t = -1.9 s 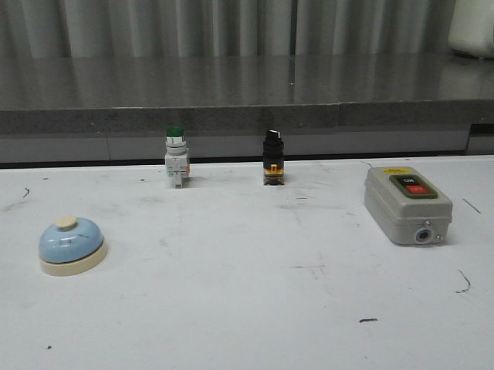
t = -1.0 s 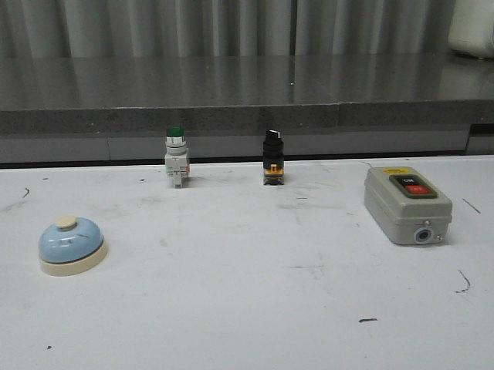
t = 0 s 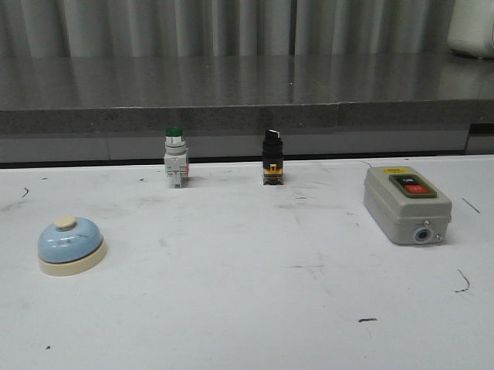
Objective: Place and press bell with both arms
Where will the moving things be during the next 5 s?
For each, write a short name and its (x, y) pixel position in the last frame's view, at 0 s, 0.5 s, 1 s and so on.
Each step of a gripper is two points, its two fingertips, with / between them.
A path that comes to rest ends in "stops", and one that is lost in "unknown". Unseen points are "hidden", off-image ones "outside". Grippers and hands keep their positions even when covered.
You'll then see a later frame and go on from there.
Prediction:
blue bell with cream base: (72, 247) (72, 247) (72, 247) (72, 247) (84, 237) (114, 214) (172, 191) (224, 209) stops
robot's left gripper: outside outside outside outside/(34, 177) (41, 245)/(98, 248) (49, 260)/(89, 264) (157, 196)/(190, 201) (213, 214)/(245, 223) (203, 169)/(247, 178) (62, 141)/(69, 142) outside

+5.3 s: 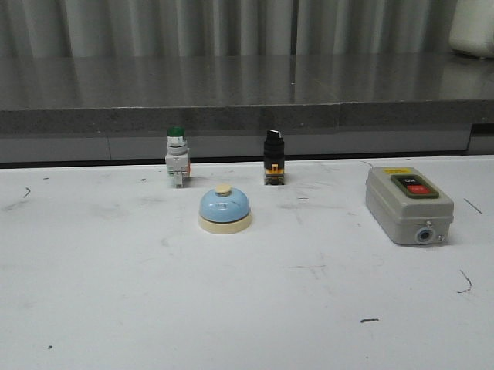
robot's right gripper: outside outside (361, 113)/(361, 113) (222, 149)/(222, 149) (213, 153)/(213, 153) (213, 154)/(213, 154) (213, 154)/(213, 154) (212, 152)/(212, 152) (210, 149)/(210, 149) (212, 175)/(212, 175) (212, 175)/(212, 175)

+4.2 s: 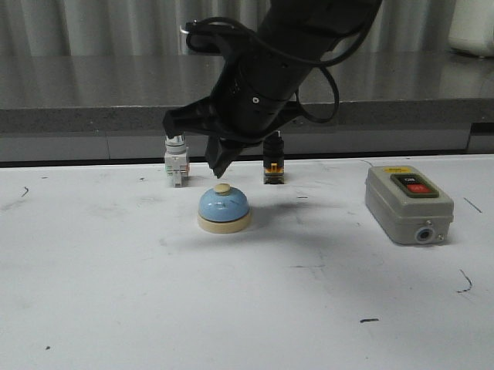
robot's right gripper: (212, 166)/(212, 166) (212, 174)/(212, 174) (212, 175)/(212, 175) (210, 147)/(210, 147) (240, 58)/(240, 58) outside outside outside outside stops

